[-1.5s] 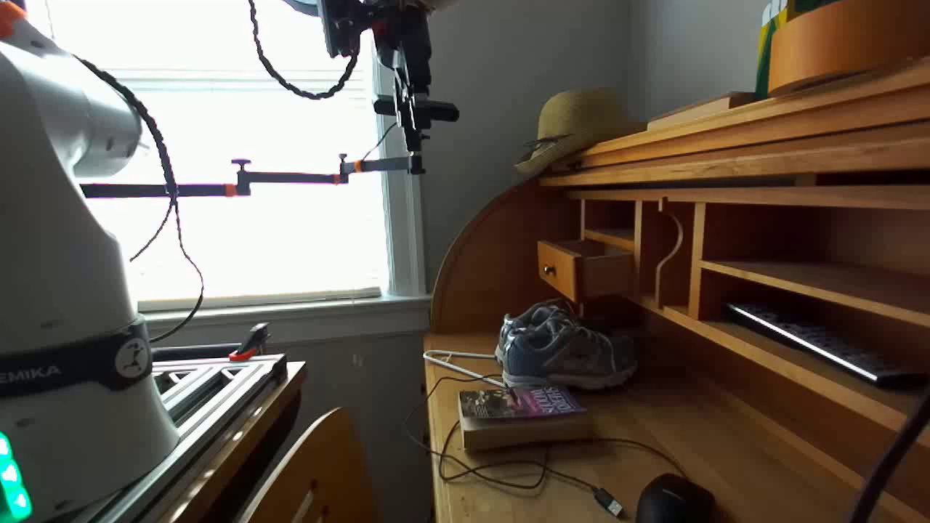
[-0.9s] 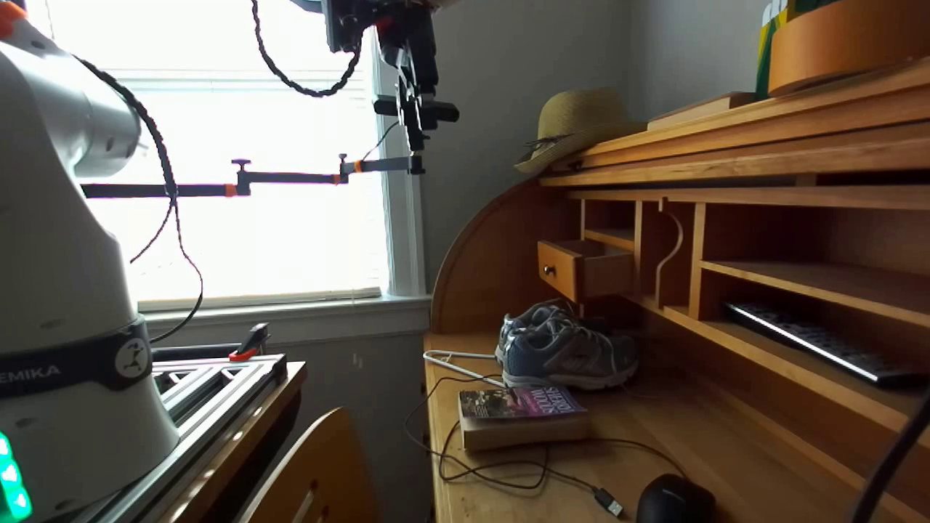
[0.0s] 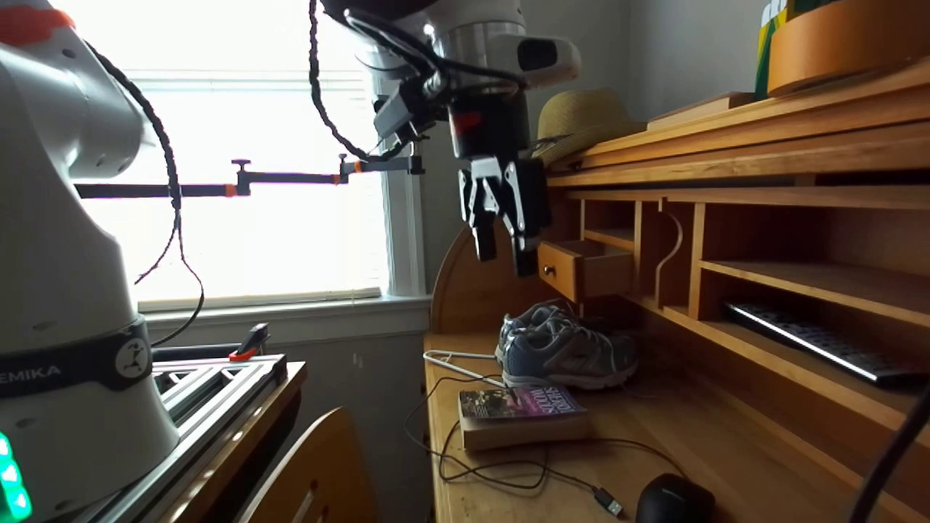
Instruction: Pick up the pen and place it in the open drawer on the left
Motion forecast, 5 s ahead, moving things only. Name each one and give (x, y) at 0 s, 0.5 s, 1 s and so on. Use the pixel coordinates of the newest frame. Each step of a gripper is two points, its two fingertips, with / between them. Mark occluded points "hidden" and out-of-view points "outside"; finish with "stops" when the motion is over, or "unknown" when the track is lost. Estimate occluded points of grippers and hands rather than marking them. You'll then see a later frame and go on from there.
gripper: (526, 273)/(489, 258) (538, 398)/(499, 360) (552, 387)/(508, 352) (593, 448)/(536, 397) outside/(528, 469) outside/(532, 476) outside/(549, 481) outside/(557, 514) outside outside outside

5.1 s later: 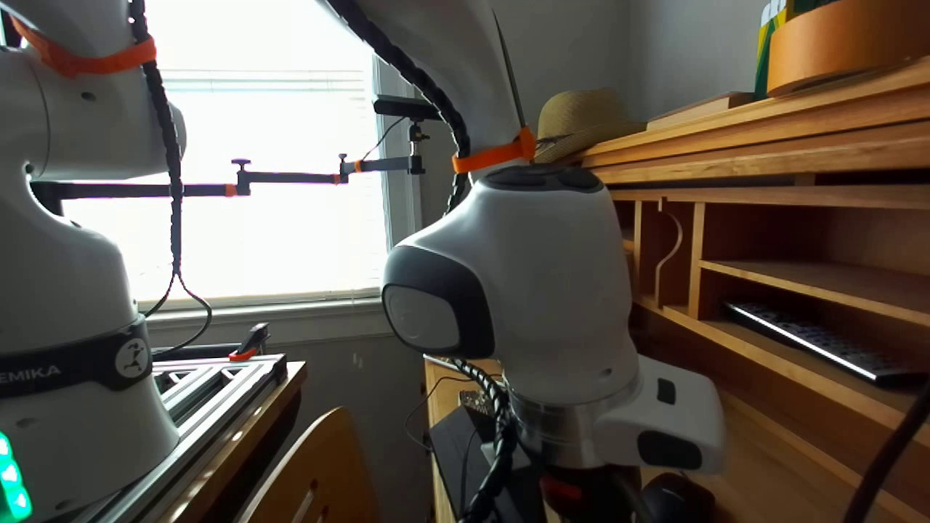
dark pen: hidden hidden hidden (557, 311) (534, 248) (529, 217) (533, 202) (549, 206) (564, 217) (570, 229) (572, 240)
gripper: outside outside (588, 438)/(577, 432) (564, 301)/(552, 302) (537, 233)/(528, 236) (538, 230)/(529, 232) (539, 200)/(531, 202) (559, 205)/(553, 208) (570, 216)/(564, 219) (576, 227)/(570, 230) (575, 237)/(569, 240)

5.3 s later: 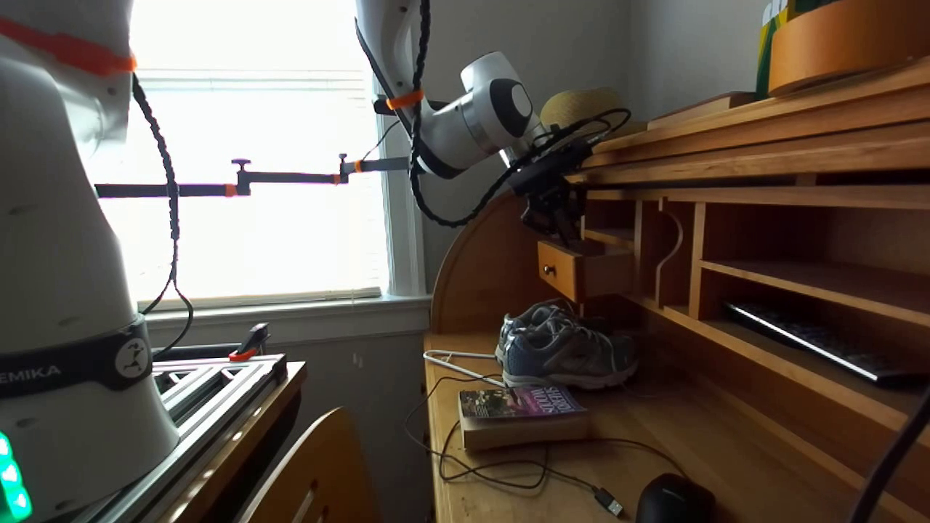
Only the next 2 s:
gripper: (577, 239)/(568, 244) (580, 223)/(549, 241) (584, 190)/(543, 212) (554, 186)/(513, 201) (515, 151)/(481, 158)

